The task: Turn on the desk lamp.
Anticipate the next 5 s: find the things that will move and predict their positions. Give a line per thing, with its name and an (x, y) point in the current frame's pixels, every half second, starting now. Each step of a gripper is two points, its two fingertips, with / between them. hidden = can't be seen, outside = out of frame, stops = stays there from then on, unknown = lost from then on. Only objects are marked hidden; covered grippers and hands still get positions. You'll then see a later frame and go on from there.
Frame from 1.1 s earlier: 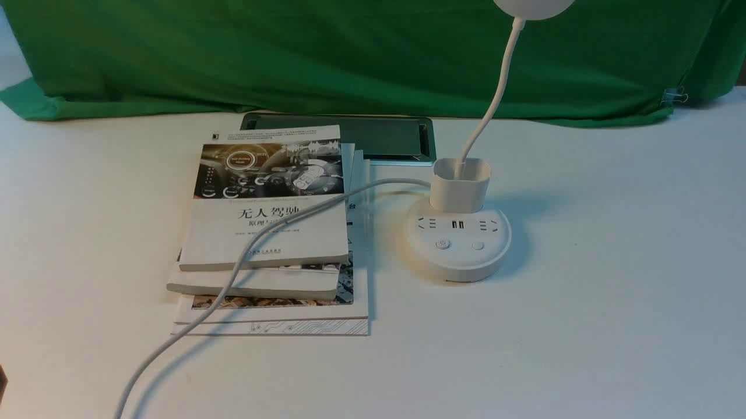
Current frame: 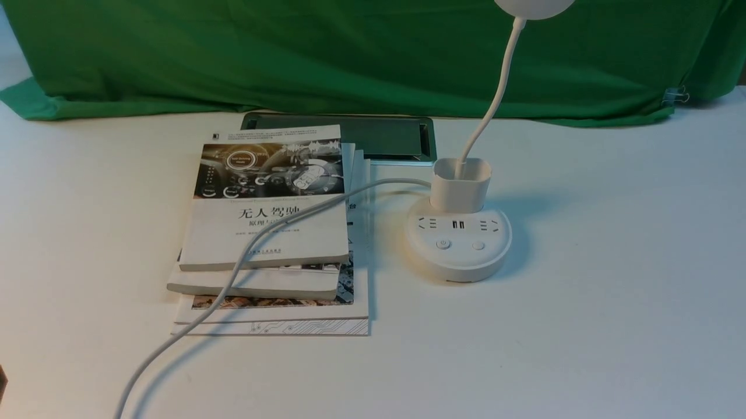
robot's right gripper: outside outside outside outside (596, 188)/(599, 186) (512, 211)/(514, 209) (488, 233)/(491, 230) (486, 244)/(491, 241) (478, 248)/(483, 244) (543, 192)/(552, 187) (706, 227)/(721, 220)

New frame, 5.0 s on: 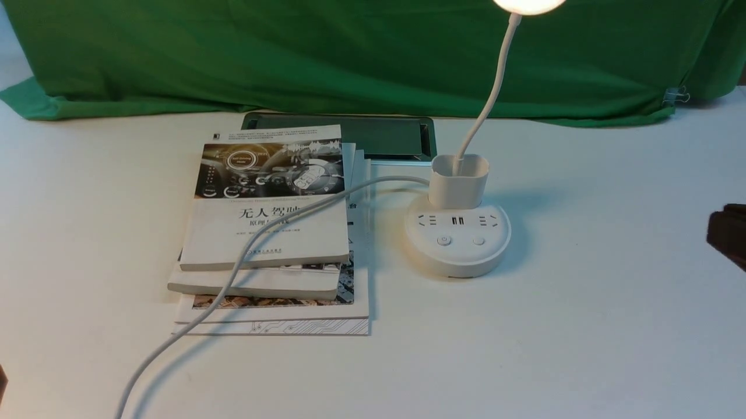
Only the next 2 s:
robot's right gripper: (712, 228)/(727, 221) outside outside outside outside

